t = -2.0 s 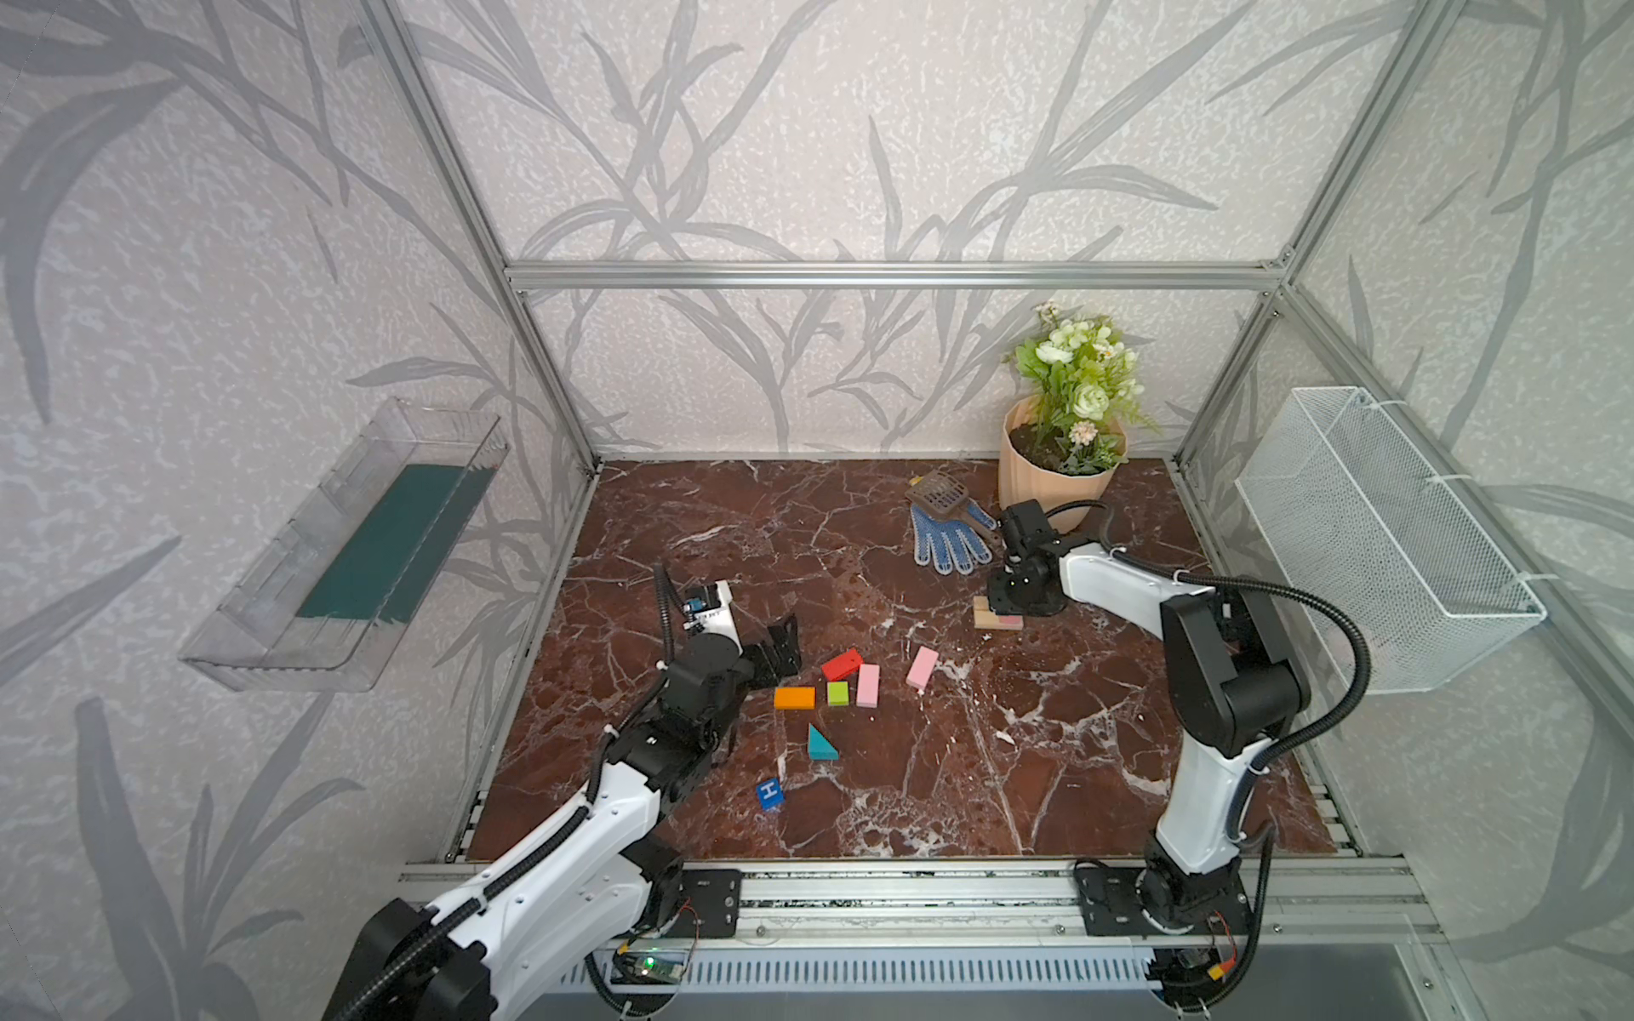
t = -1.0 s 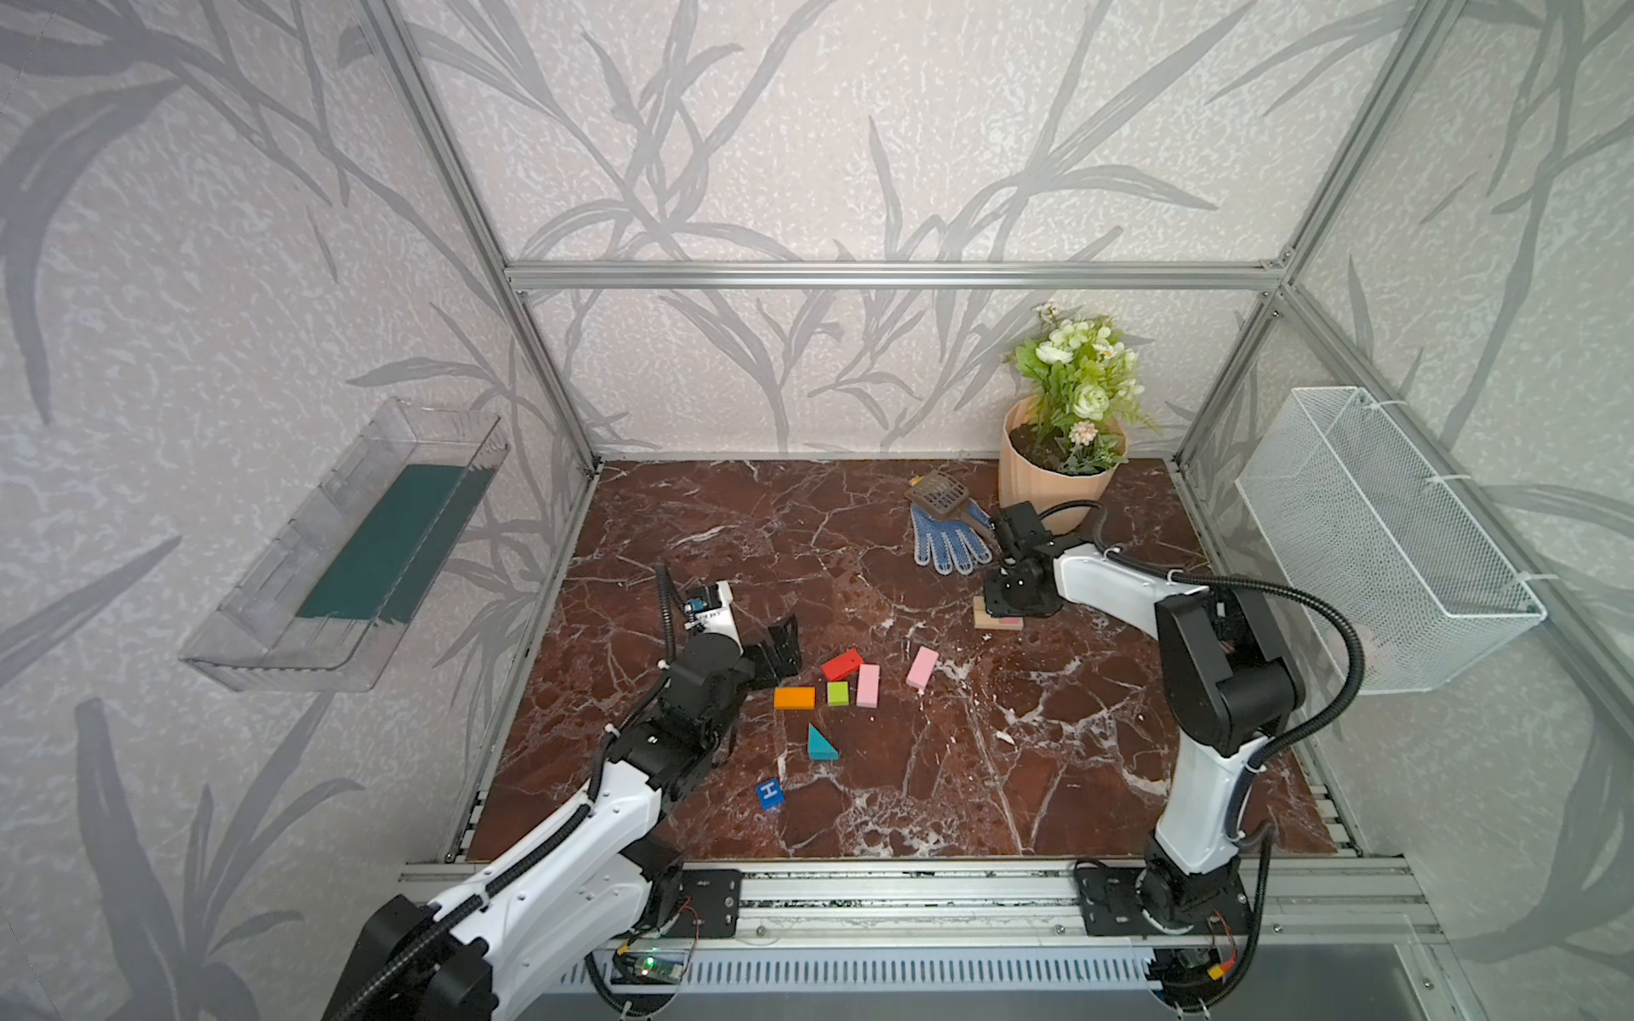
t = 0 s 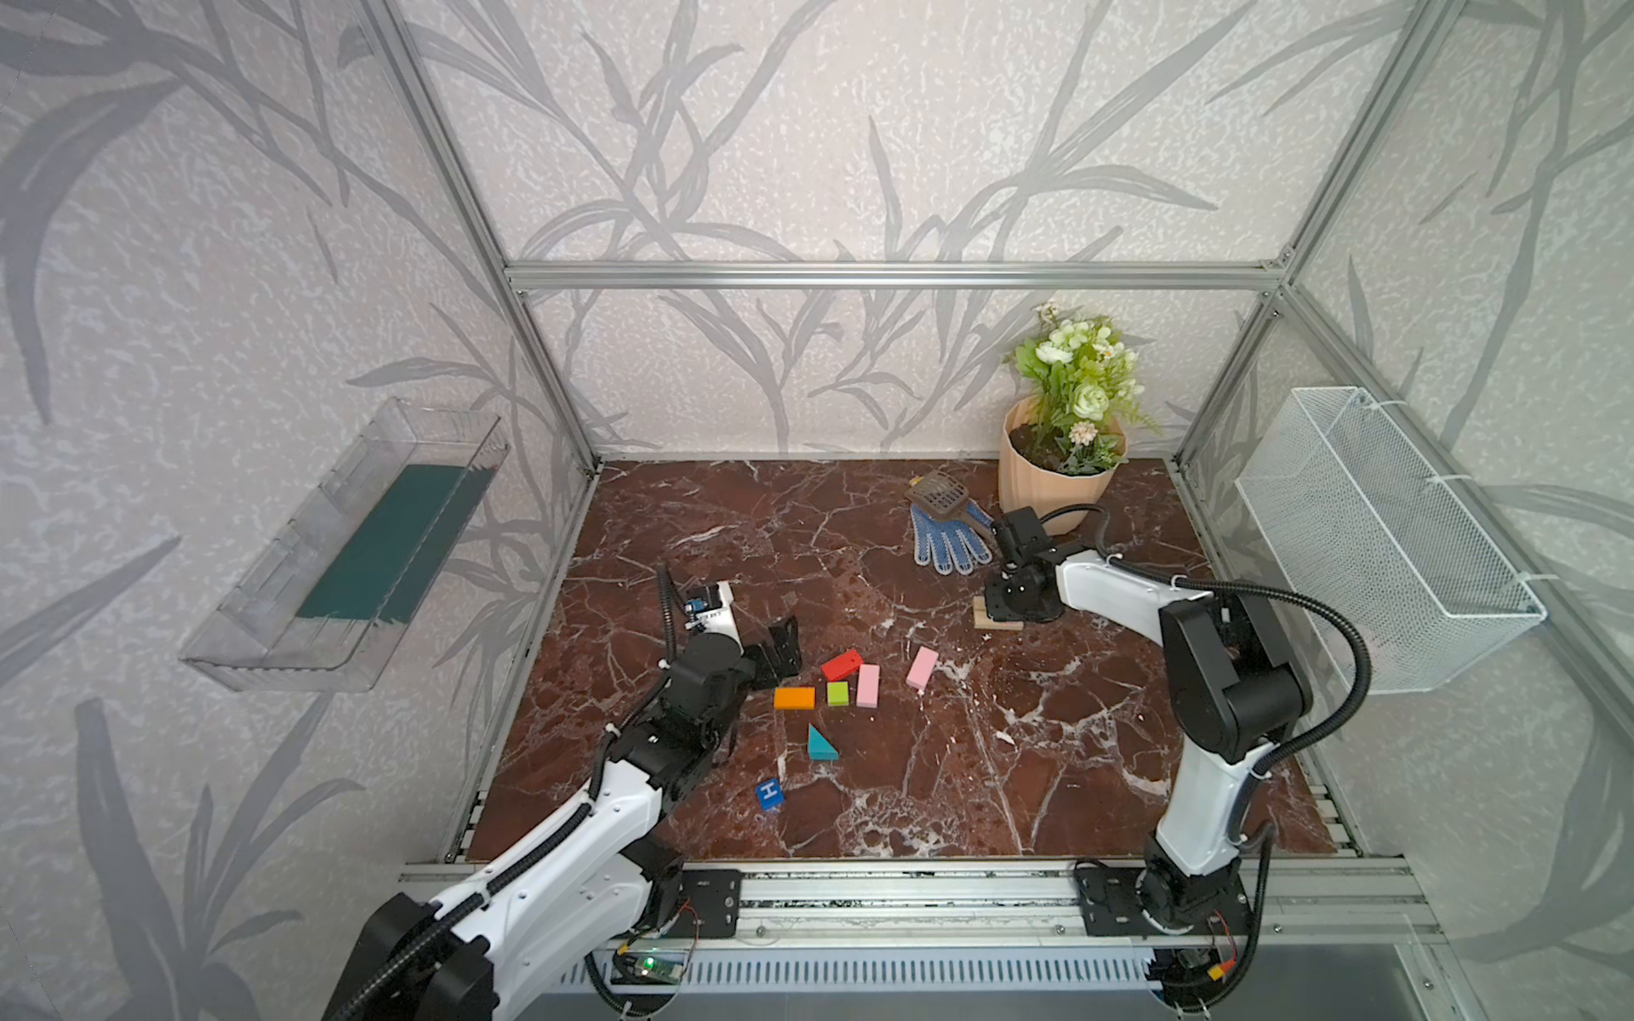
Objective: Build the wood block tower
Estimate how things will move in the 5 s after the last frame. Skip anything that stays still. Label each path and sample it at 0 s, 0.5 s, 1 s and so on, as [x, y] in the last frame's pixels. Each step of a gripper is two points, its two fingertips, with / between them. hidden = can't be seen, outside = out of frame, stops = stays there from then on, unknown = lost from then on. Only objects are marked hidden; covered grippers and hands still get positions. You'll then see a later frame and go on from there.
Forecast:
robot's right gripper: [996, 607]/[1014, 607] [997, 609]/[1015, 609] [995, 609]/[1018, 609] [992, 611]/[1021, 611] [993, 612]/[1041, 611] [991, 615]/[1046, 612] [986, 610]/[1028, 610] [988, 615]/[1030, 617] [950, 634]/[997, 633] [902, 662]/[947, 659] [899, 667]/[932, 663]

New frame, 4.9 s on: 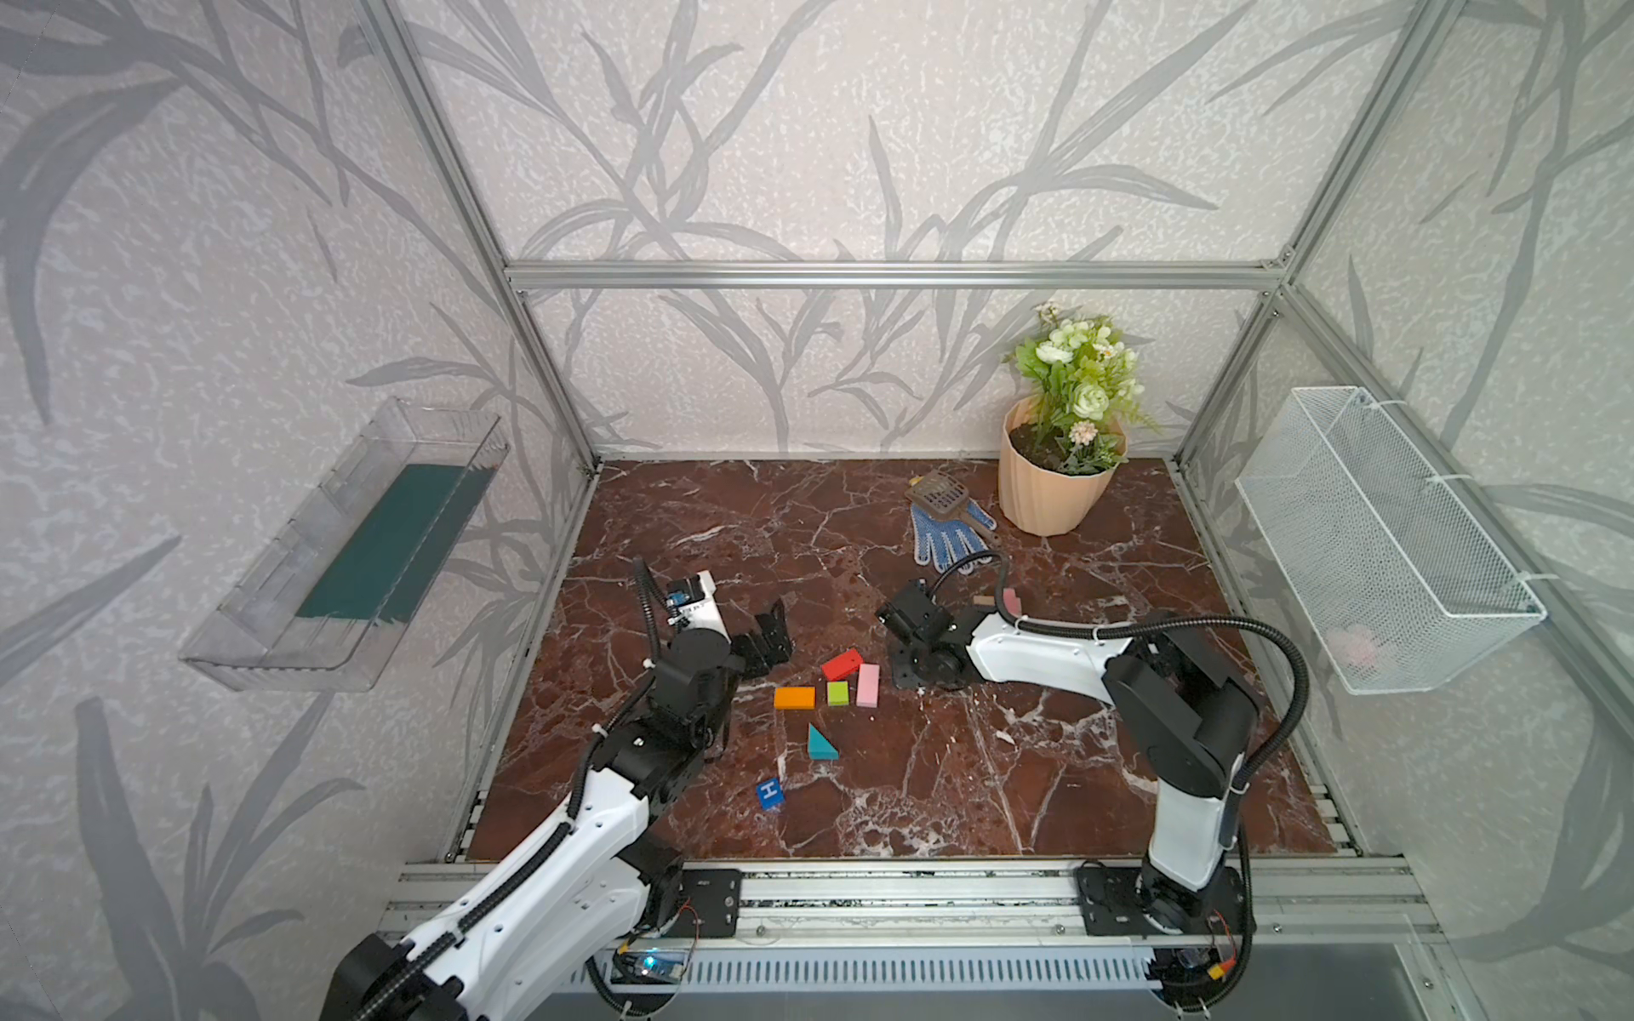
robot's left gripper: [716, 617]/[777, 602] [717, 618]/[779, 602] [732, 622]/[792, 610] [767, 617]/[824, 610] [796, 617]/[851, 615] stops
robot's right gripper: [897, 668]/[934, 663] [906, 669]/[924, 666] [915, 661]/[933, 658] [950, 621]/[970, 618] [985, 598]/[1003, 595] [989, 605]/[1008, 602] [977, 608]/[995, 605] stops

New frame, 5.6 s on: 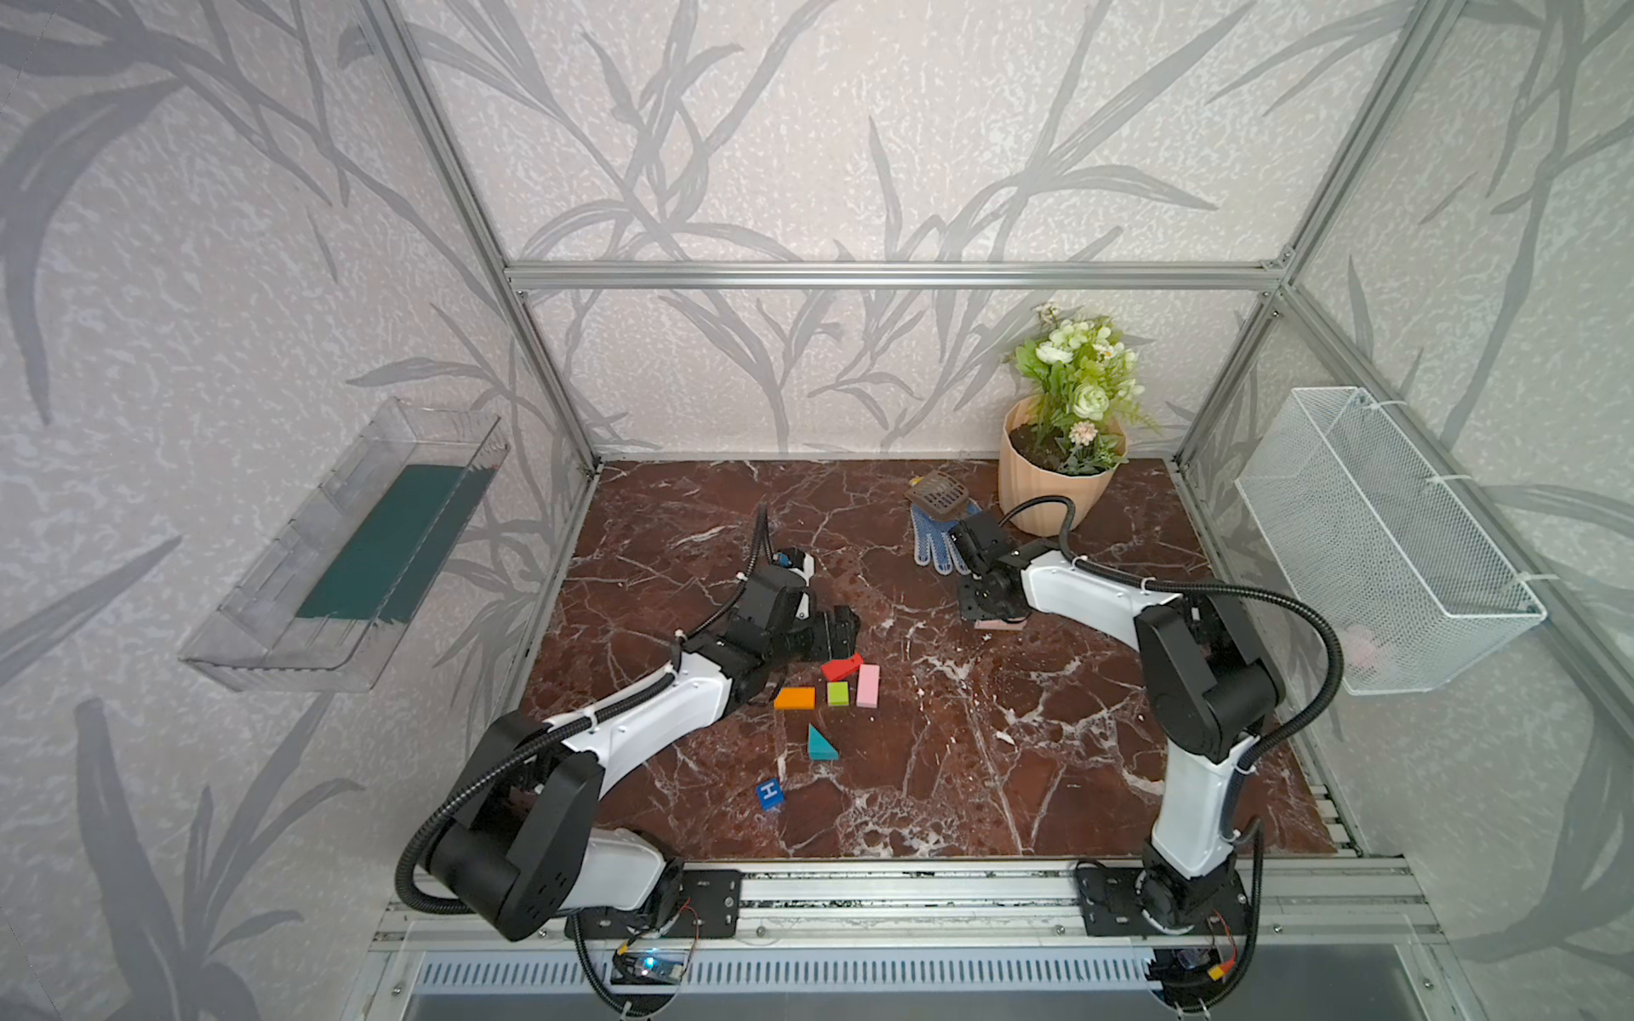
robot's left gripper: [806, 623]/[859, 622] [814, 613]/[859, 609] [923, 590]/[928, 590] [943, 590]/[948, 589] [963, 608]/[966, 607] [965, 608]/[968, 608] [977, 602]/[979, 602] stops
robot's right gripper: [972, 603]/[1003, 601] [1016, 591]/[1047, 593] [1058, 607]/[1072, 612] [1034, 602]/[1048, 605] [1032, 605]/[1045, 607] [1031, 603]/[1044, 606] stops

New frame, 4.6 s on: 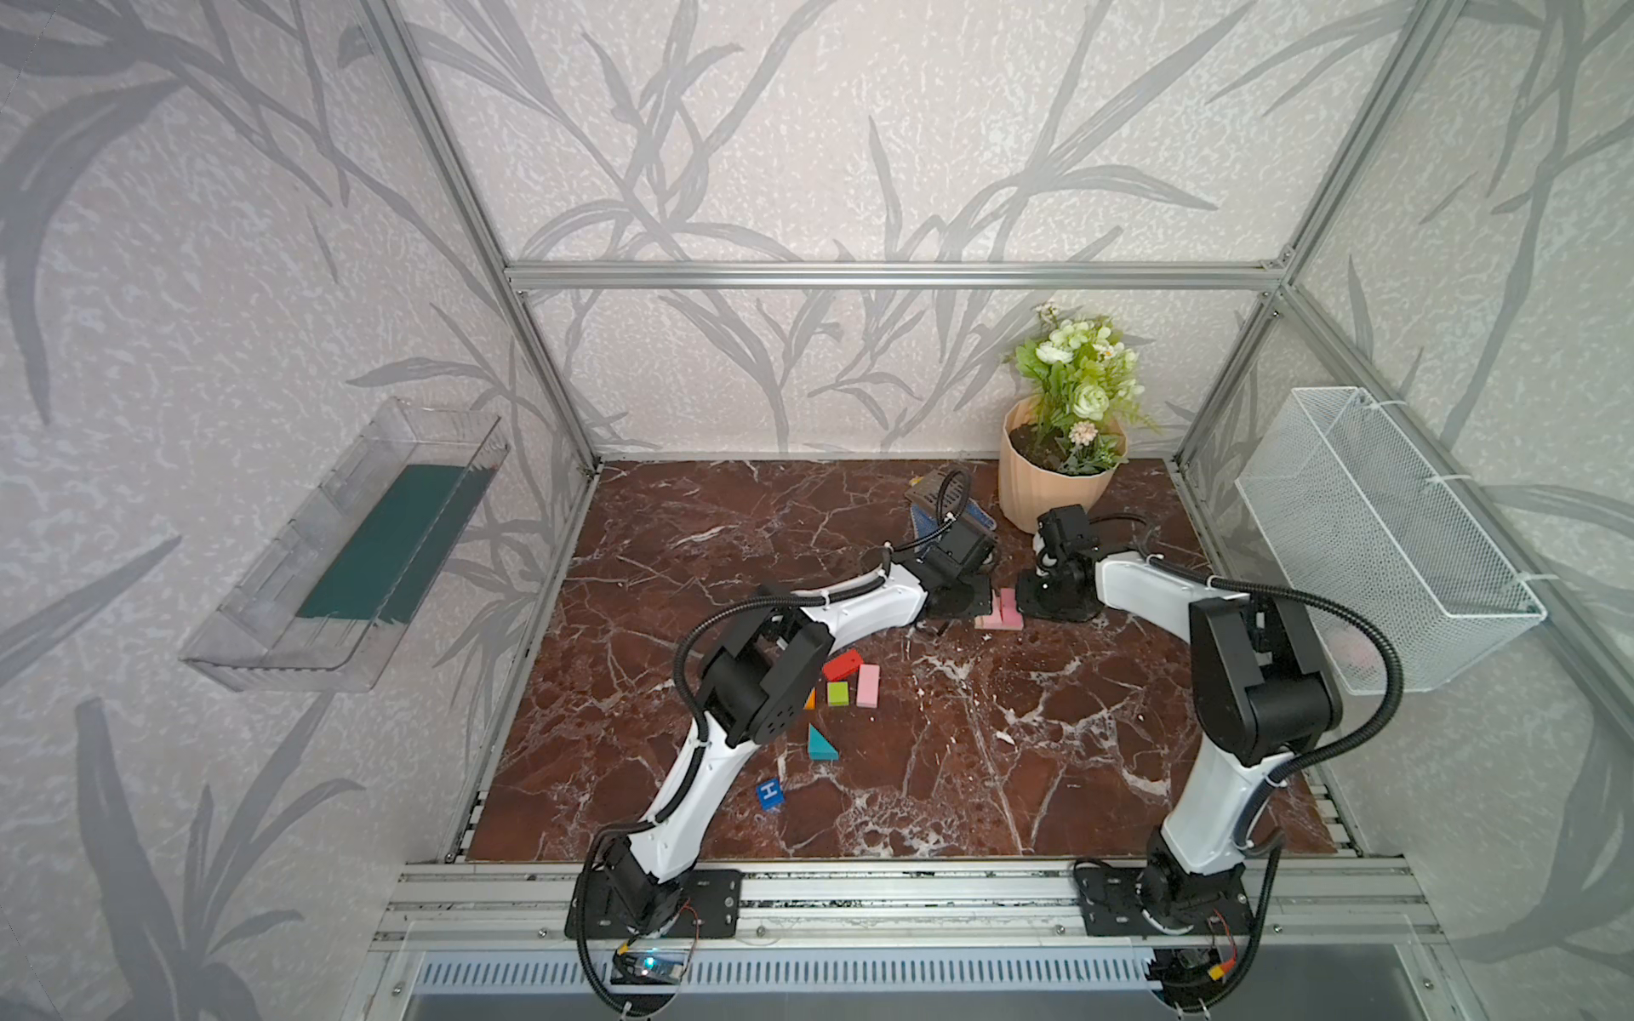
robot's left gripper: [974, 597]/[976, 596] [978, 597]/[981, 597] [980, 596]/[982, 595] [979, 592]/[981, 592] [978, 597]/[980, 597] [978, 598]/[980, 598] [979, 601]/[981, 601] [974, 601]/[976, 601] [971, 595]/[982, 594] [988, 641]/[1000, 642] [982, 634]/[992, 634]
robot's right gripper: [1020, 606]/[1033, 608] [1019, 606]/[1032, 608] [1018, 606]/[1031, 607] [1016, 602]/[1029, 604] [1016, 601]/[1029, 602] [1016, 600]/[1029, 602] [1017, 600]/[1030, 602] [1018, 602]/[1032, 604] [1035, 601]/[1052, 605] [1020, 564]/[1036, 569] [1003, 564]/[1019, 567]

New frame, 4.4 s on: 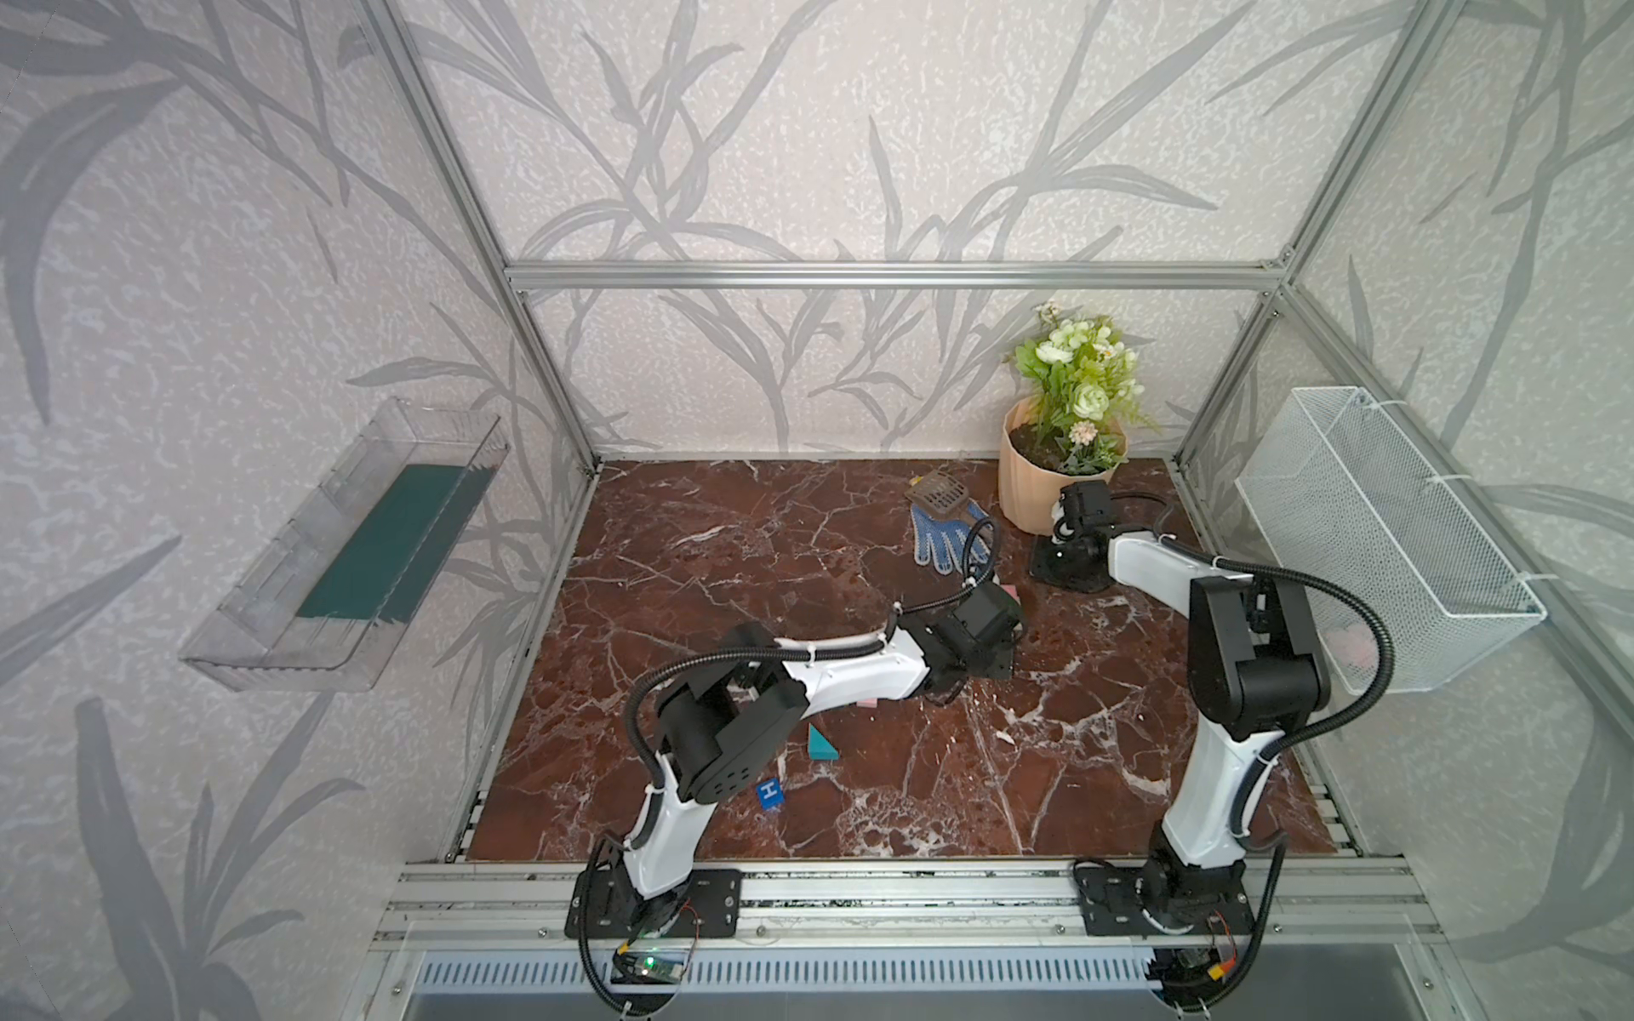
robot's left gripper: [989, 641]/[1001, 642] [983, 635]/[994, 636] [978, 630]/[988, 630] [976, 628]/[986, 628] [977, 629]/[986, 629] [947, 627]/[958, 628] [725, 597]/[776, 589] [702, 605]/[763, 593] [695, 605]/[762, 589] [658, 621]/[724, 591] [625, 646]/[685, 605]
robot's right gripper: [1027, 568]/[1043, 573] [1007, 563]/[1022, 566] [1000, 569]/[1015, 571] [1000, 582]/[1015, 583] [1000, 581]/[1015, 583] [1035, 586]/[1057, 593] [1040, 574]/[1072, 584] [862, 659]/[902, 646] [861, 696]/[900, 681] [810, 704]/[846, 681] [769, 709]/[809, 679]

